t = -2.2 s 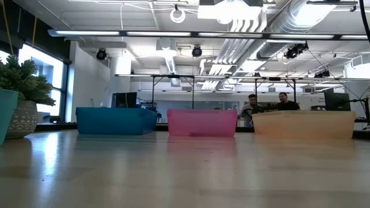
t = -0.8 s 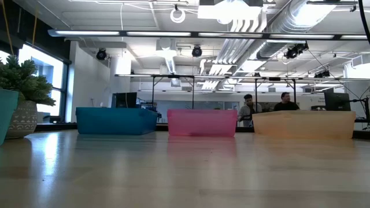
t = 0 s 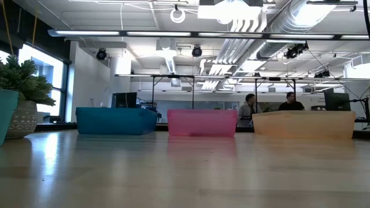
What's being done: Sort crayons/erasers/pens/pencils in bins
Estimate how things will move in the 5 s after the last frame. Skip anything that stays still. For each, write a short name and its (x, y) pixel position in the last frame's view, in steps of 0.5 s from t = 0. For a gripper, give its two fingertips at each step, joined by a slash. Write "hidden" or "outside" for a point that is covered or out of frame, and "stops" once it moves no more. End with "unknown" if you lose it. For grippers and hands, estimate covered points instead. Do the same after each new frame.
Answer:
robot's left gripper: outside outside outside outside outside outside (79, 13)/(79, 13) (83, 16)/(83, 16) stops
robot's right gripper: outside outside outside outside outside outside outside (280, 4)/(280, 10) (295, 13)/(288, 22) (301, 36)/(293, 44) (297, 48)/(290, 55)

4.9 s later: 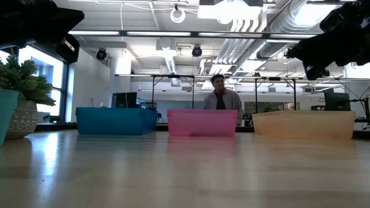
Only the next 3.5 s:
robot's right gripper: (299, 46)/(292, 54) (297, 54)/(291, 61) stops

